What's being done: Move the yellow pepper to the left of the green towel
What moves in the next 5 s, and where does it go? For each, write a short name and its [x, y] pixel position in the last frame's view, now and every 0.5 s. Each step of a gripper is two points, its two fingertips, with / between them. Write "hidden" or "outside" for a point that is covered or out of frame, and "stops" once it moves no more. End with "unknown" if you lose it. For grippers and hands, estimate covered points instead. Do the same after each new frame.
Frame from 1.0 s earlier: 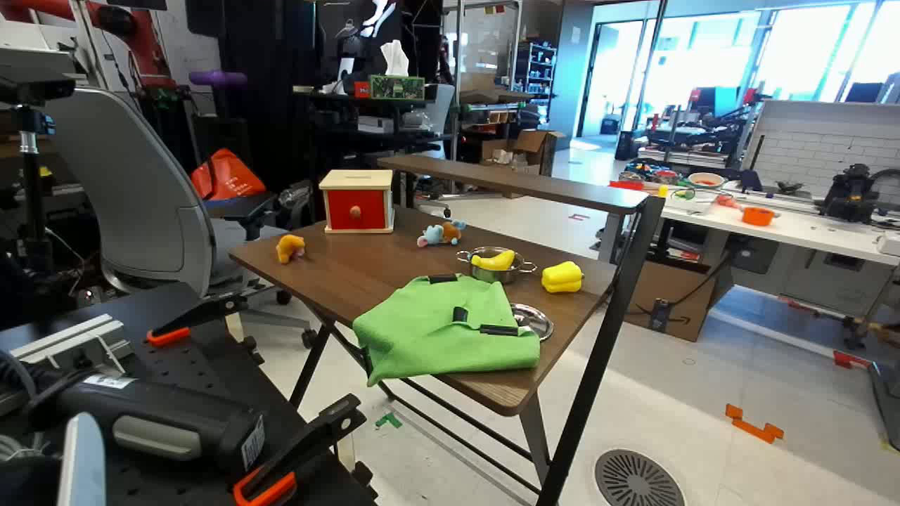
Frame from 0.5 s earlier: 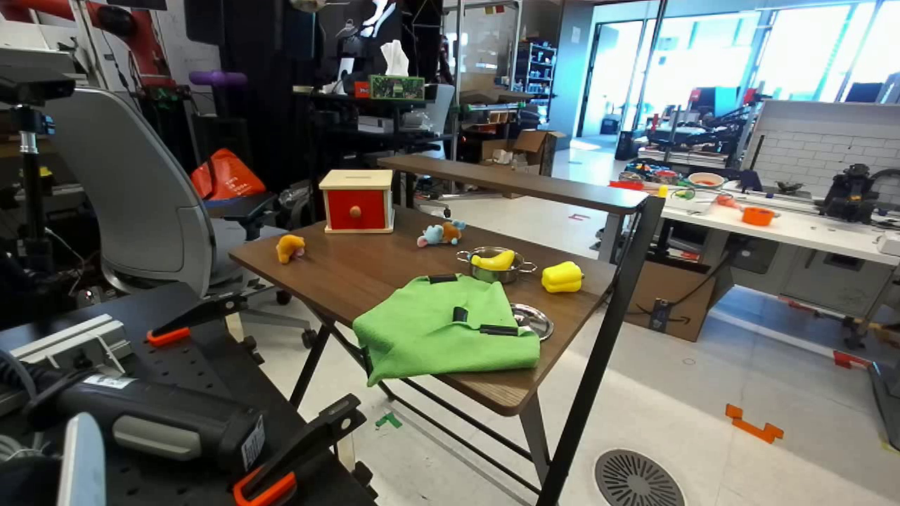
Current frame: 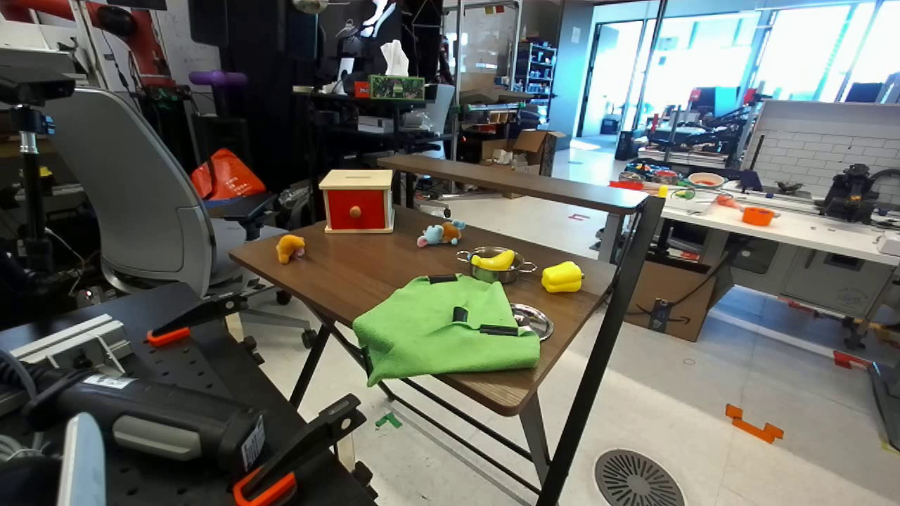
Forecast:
yellow pepper: [562, 277] [562, 277] [562, 277] [562, 277] [562, 277] [562, 277] [562, 277] [562, 277] [565, 276] [560, 250] [529, 214]
gripper: [299, 56]/[215, 44] [410, 31]/[334, 34] [549, 67]/[478, 69] [570, 170]/[523, 153] [577, 188]/[547, 167] [576, 227]/[555, 204] [572, 256]/[554, 233] [572, 278]/[557, 255] [574, 289]/[565, 278] [578, 263]/[567, 253] [542, 207]/[525, 200]

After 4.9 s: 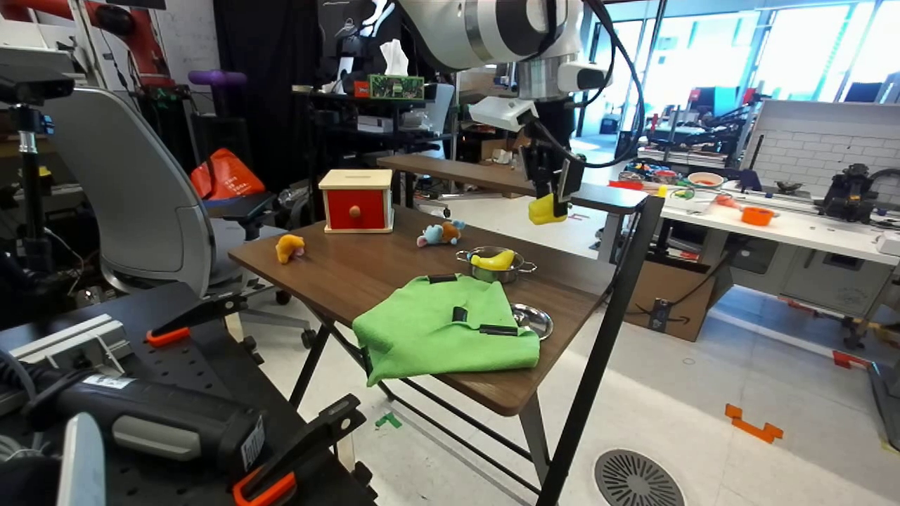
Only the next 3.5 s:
yellow pepper: [548, 209] [475, 227] [402, 245] [334, 262] [342, 267] [350, 271] stops
gripper: [560, 215]/[544, 208] [469, 213]/[450, 208] [360, 251]/[340, 248] [348, 261]/[327, 260] [360, 264]/[339, 263] [367, 264]/[341, 263] [377, 257]/[336, 255] [357, 238]/[315, 233]

